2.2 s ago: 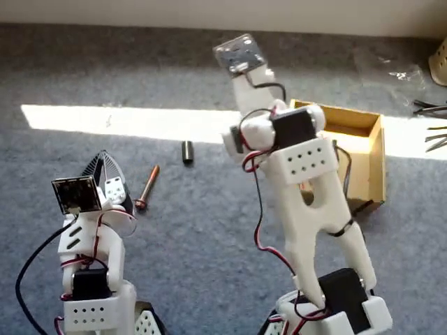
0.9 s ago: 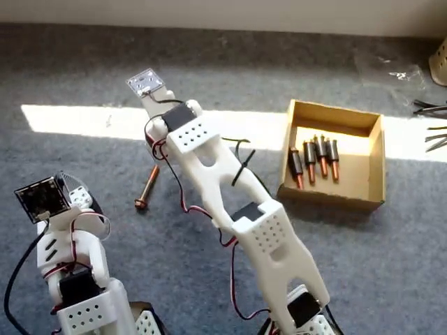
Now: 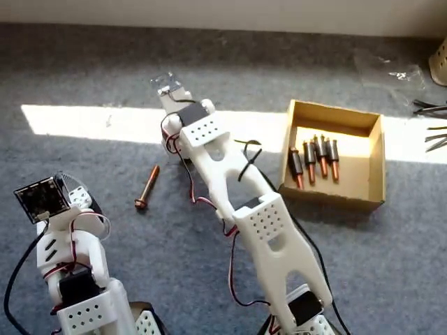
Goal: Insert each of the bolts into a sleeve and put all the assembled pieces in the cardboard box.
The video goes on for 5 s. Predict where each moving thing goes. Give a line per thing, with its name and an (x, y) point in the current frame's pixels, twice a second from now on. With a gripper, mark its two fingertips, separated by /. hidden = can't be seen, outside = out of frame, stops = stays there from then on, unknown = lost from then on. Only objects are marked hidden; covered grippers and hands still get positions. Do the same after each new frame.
black cylindrical sleeve: (187, 151) (187, 151) (189, 156) (190, 154) (189, 146) hidden (219, 157) (227, 172) (231, 183) (232, 192) (232, 192)
left gripper: (58, 173)/(61, 172) (58, 173)/(61, 172) (58, 173)/(61, 172) (59, 173)/(63, 171) (61, 172)/(65, 170) (61, 172)/(65, 170) (61, 172)/(65, 170) (84, 167)/(88, 166) (102, 167)/(110, 167) (116, 170)/(131, 172) (129, 181)/(148, 186)
right gripper: (180, 154)/(197, 148) (182, 154)/(193, 149) (183, 157)/(195, 153) (184, 155)/(196, 150) (188, 142)/(201, 136) (201, 142)/(214, 135) (212, 161)/(225, 152) (219, 175)/(233, 167) (223, 185)/(237, 178) (224, 192)/(238, 186) (224, 192)/(238, 186)

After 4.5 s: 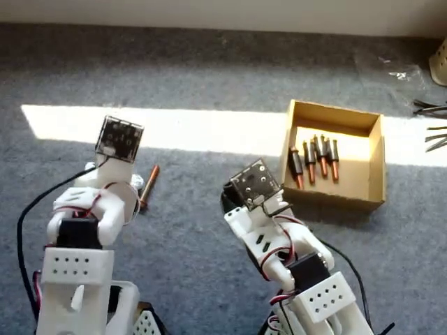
copper-coloured bolt: (147, 188) (147, 188) (148, 188) (148, 188) (145, 186) (141, 181) (146, 181) (166, 186) (171, 187) stops
left gripper: (116, 170)/(131, 172) (129, 181)/(148, 186) (135, 186)/(150, 191) (139, 189)/(150, 194) (138, 188)/(146, 192) (133, 183)/(141, 189) (138, 181)/(144, 188) (158, 182)/(159, 191) (162, 183)/(163, 192) stops

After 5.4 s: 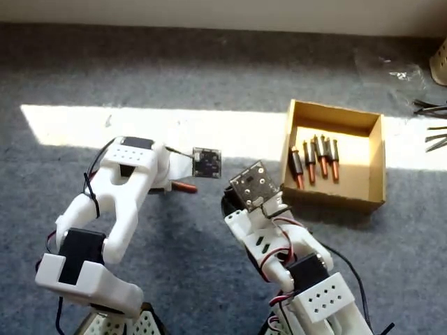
copper-coloured bolt: (174, 185) (176, 178) (176, 178) (176, 178) (176, 178) (176, 178) (175, 179) (174, 181) (173, 183) (168, 188) (162, 195)
left gripper: (168, 176)/(167, 190) (170, 164)/(173, 180) (159, 153)/(173, 163) (153, 166)/(172, 163) (156, 173)/(173, 164) (158, 181)/(172, 169) (159, 184)/(170, 172) (160, 183)/(169, 173) (161, 183)/(167, 174) (158, 184)/(165, 178) (153, 187)/(161, 183)

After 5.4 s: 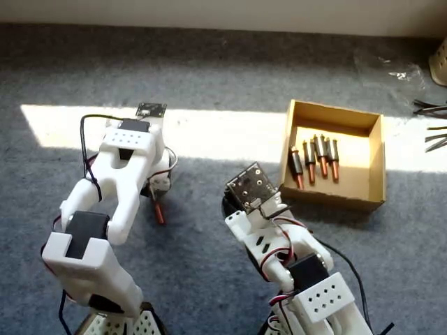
black cylindrical sleeve: (232, 196) (232, 196) (231, 195) (231, 193) (230, 191) (225, 187) (216, 186) (207, 186) (210, 183) (209, 175) (209, 175)
copper-coloured bolt: (156, 201) (152, 200) (150, 192) (148, 180) (145, 168) (147, 146) (157, 135) (168, 124) (177, 133) (191, 134) (203, 138)
left gripper: (149, 188)/(159, 188) (145, 187)/(154, 185) (142, 179)/(151, 176) (140, 166)/(149, 164) (138, 154)/(147, 152) (140, 131)/(151, 130) (151, 124)/(162, 124) (161, 117)/(174, 118) (168, 125)/(182, 128) (183, 124)/(198, 126) (196, 128)/(211, 131)
right gripper: (225, 198)/(239, 191) (225, 198)/(239, 191) (224, 196)/(238, 189) (223, 194)/(237, 187) (222, 192)/(236, 185) (217, 188)/(231, 181) (208, 187)/(221, 180) (199, 187)/(212, 179) (201, 184)/(214, 176) (200, 175)/(214, 166) (200, 175)/(214, 166)

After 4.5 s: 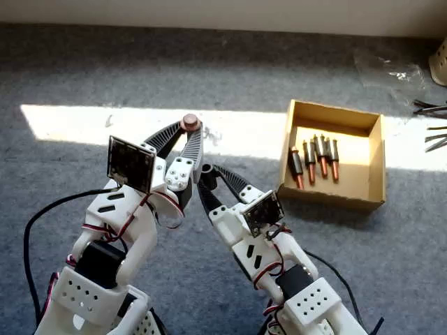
black cylindrical sleeve: (209, 175) (209, 175) (208, 169) (207, 166) (205, 167) (203, 169) (202, 171) (203, 172) (203, 172) hidden hidden
copper-coloured bolt: (191, 134) (203, 138) (195, 129) (190, 125) (187, 126) (185, 128) (186, 131) (189, 134) (192, 138) (196, 148) (200, 158)
left gripper: (183, 124)/(198, 126) (196, 128)/(211, 131) (188, 119)/(204, 121) (182, 114)/(198, 116) (179, 116)/(196, 117) (176, 117)/(194, 118) (177, 120)/(195, 121) (181, 122)/(198, 123) (184, 126)/(201, 128) (188, 138)/(205, 139) (190, 147)/(209, 148)
right gripper: (200, 175)/(214, 166) (200, 175)/(214, 166) (199, 169)/(212, 159) stops

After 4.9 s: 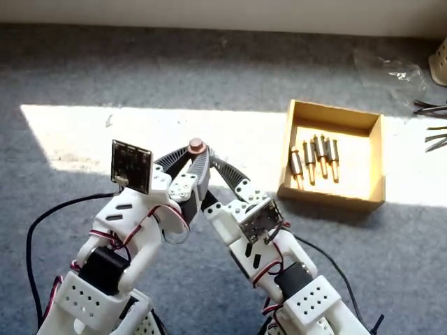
black cylindrical sleeve: hidden hidden hidden hidden (259, 156) (299, 142) (321, 132) (334, 126) hidden hidden hidden
copper-coloured bolt: (200, 157) (202, 163) (203, 167) (230, 163) (259, 156) (299, 141) (321, 136) (336, 142) (340, 162) (345, 166) (348, 167)
left gripper: (191, 147)/(207, 149) (189, 144)/(213, 147) (189, 138)/(219, 142) (167, 136)/(183, 139) (146, 137)/(150, 138) (128, 151)/(131, 151) (116, 160)/(119, 159) (108, 165)/(112, 165) stops
right gripper: (196, 168)/(210, 157) (196, 168)/(210, 157) (196, 167)/(210, 157) (222, 162)/(237, 154) (250, 155)/(266, 149) (288, 139)/(307, 135) (313, 132)/(330, 131) (330, 136)/(344, 137) (335, 156)/(348, 157) (340, 160)/(354, 162) (342, 160)/(357, 163)

